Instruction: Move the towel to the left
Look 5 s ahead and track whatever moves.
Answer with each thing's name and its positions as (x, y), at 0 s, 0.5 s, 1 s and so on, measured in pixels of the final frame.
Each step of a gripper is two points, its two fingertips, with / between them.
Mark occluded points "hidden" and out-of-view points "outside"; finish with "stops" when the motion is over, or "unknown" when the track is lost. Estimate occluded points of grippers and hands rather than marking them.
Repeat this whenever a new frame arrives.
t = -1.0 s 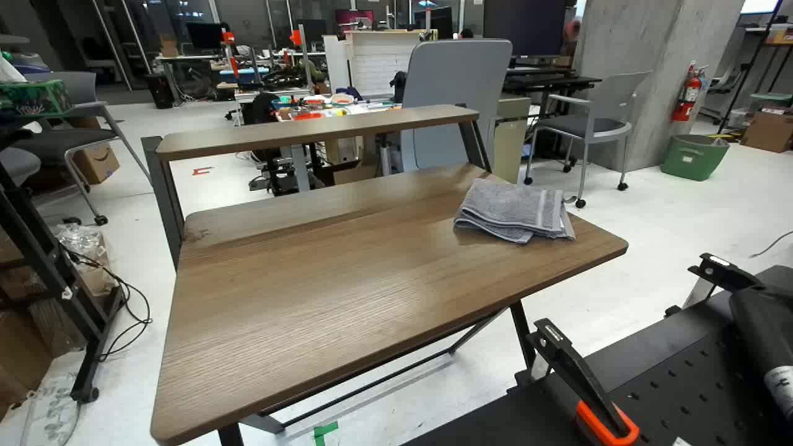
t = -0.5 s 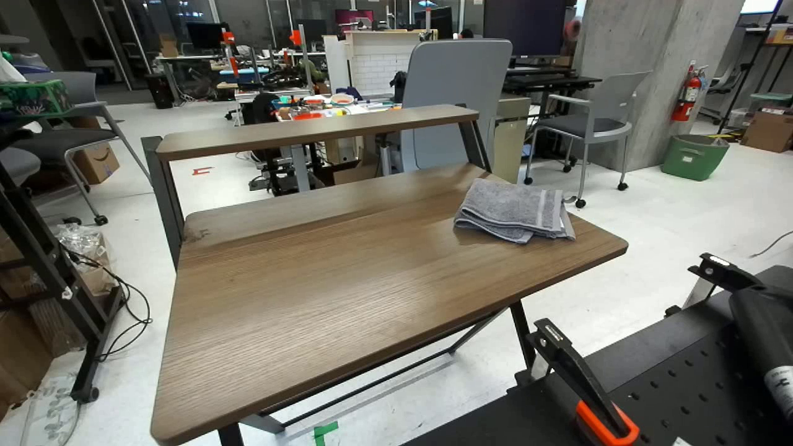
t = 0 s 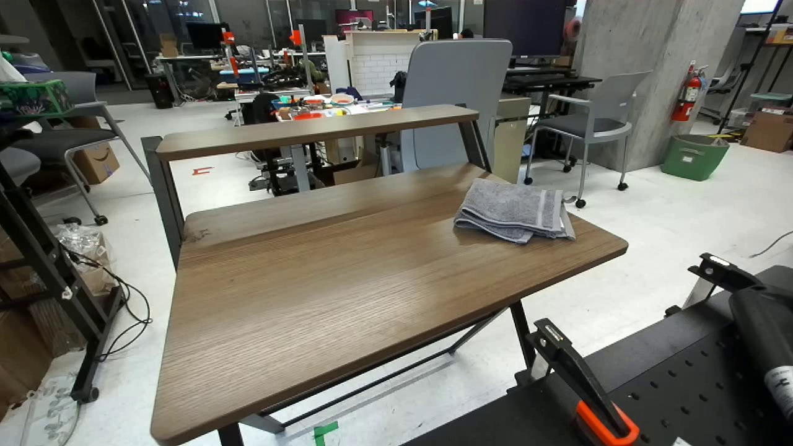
gray folded towel: (513, 211) (513, 211) (513, 211) (513, 211) (513, 211) (513, 211) (513, 211) (482, 213) (440, 216) (398, 220) (349, 227)
gripper: outside outside outside (555, 100)/(495, 95) (529, 162)/(475, 158) (537, 188)/(486, 185) (548, 198)/(498, 197) (537, 208)/(488, 210) (490, 211)/(443, 215) (425, 214)/(377, 219) (370, 217)/(319, 223)

